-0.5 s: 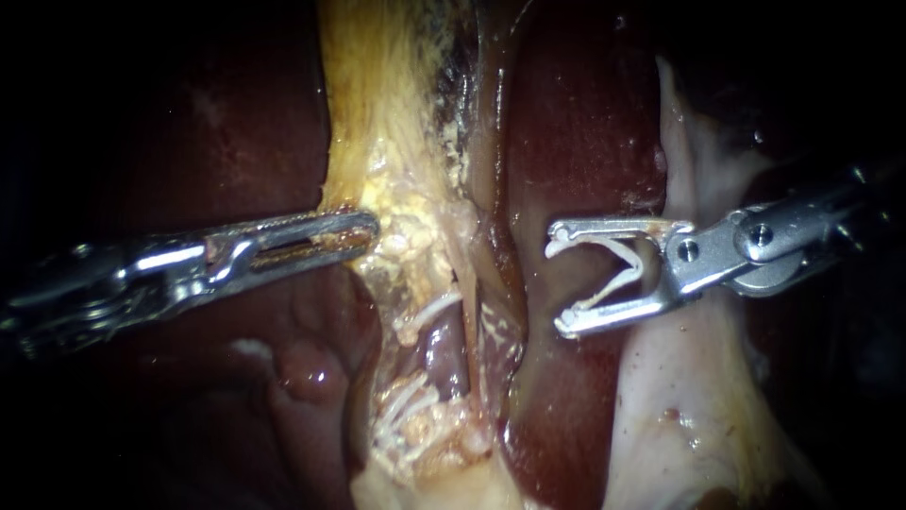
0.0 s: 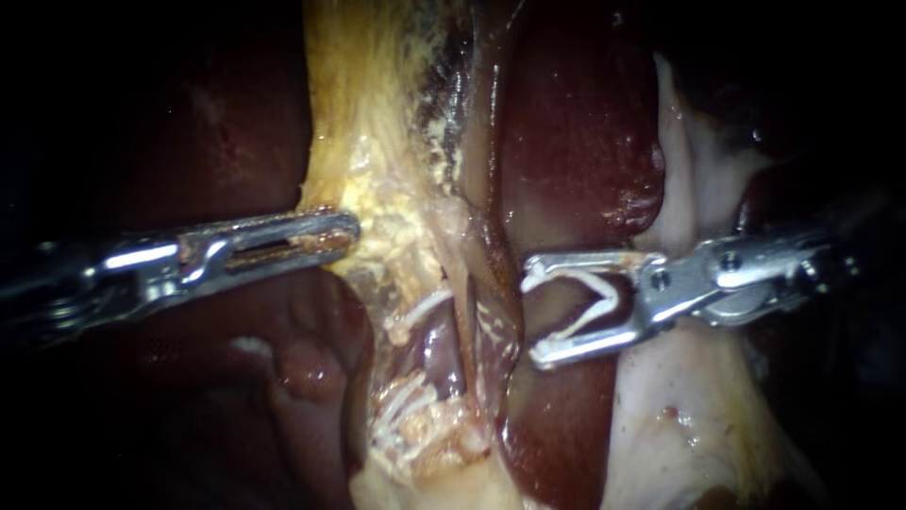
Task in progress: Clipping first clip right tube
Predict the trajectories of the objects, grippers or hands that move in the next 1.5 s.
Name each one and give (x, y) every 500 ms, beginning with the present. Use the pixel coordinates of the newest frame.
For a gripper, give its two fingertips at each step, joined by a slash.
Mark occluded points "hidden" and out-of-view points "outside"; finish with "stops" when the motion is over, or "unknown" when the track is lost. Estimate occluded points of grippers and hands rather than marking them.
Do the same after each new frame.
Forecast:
white surgical clip: (573, 307) (500, 357) (473, 363) (464, 366)
left gripper: (358, 222)/(351, 242) (334, 239)/(326, 261) stops
right gripper: (527, 265)/(534, 358) (460, 319)/(463, 402) (436, 343)/(439, 397) (429, 363)/(428, 382)

